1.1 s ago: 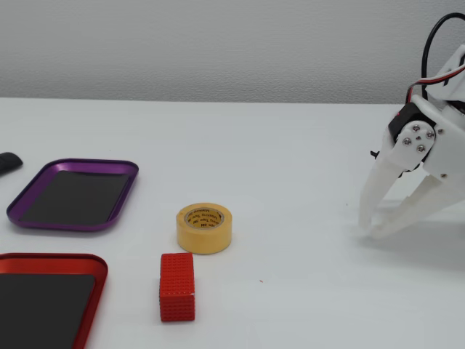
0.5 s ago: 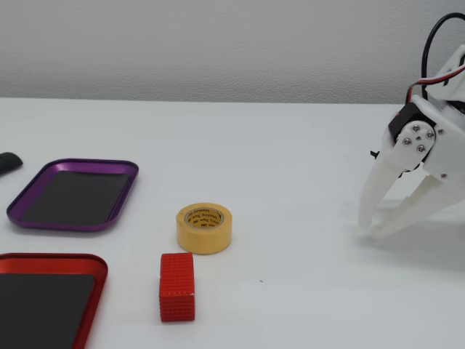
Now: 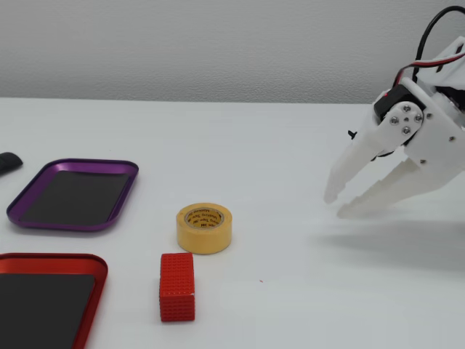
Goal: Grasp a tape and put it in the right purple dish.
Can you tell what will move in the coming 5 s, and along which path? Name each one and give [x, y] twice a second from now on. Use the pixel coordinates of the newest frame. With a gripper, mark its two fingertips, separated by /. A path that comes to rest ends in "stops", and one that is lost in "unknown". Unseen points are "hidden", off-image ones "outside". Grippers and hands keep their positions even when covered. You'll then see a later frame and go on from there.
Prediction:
yellow masking tape roll: [204, 228] [204, 228] [204, 228] [202, 228] [194, 228] [190, 228] [193, 230] [193, 213] [191, 182] [148, 154] [98, 141]
white robot gripper: [328, 201]/[339, 215] [281, 175]/[309, 189] [235, 198]/[281, 207] [214, 200]/[260, 209] [208, 211]/[253, 219] [203, 211]/[248, 219] [202, 222]/[248, 230] [202, 214]/[238, 222] [203, 188]/[222, 198] [158, 164]/[171, 175] [109, 144]/[121, 157]

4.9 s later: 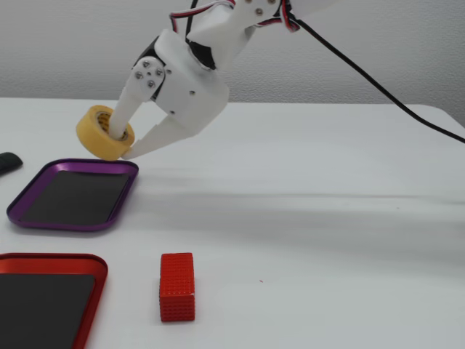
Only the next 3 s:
yellow masking tape roll: [105, 132] [69, 175] [62, 183] stops
white robot gripper: [113, 145]/[123, 157] [93, 142]/[115, 157] [114, 88]/[143, 103] outside [364, 83]/[388, 113] [345, 142]/[371, 167] [345, 190]/[367, 208]

